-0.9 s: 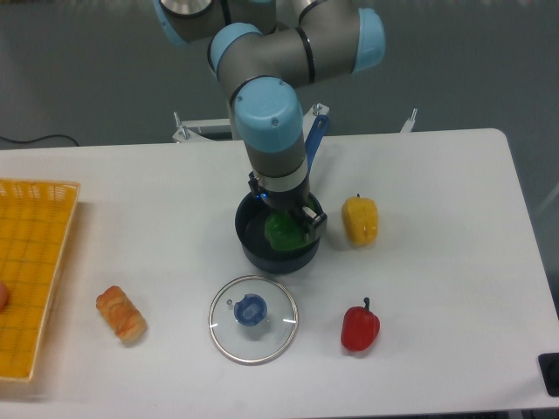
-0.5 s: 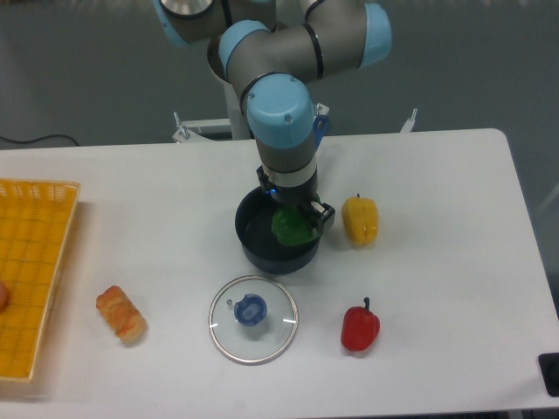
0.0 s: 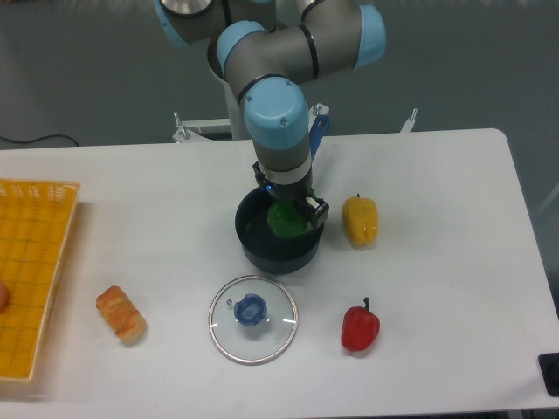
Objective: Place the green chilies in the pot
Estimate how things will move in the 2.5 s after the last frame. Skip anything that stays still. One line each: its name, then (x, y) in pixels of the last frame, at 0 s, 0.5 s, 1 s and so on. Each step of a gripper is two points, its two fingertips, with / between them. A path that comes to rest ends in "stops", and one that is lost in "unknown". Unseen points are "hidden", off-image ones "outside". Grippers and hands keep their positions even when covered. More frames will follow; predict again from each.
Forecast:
green bell pepper: (290, 215) (282, 218) (277, 219) stops
gripper: (306, 219)/(284, 202) (298, 224)/(276, 205) (291, 228)/(272, 209) (287, 228)/(269, 208) (286, 231)/(267, 210) (285, 233)/(266, 211)

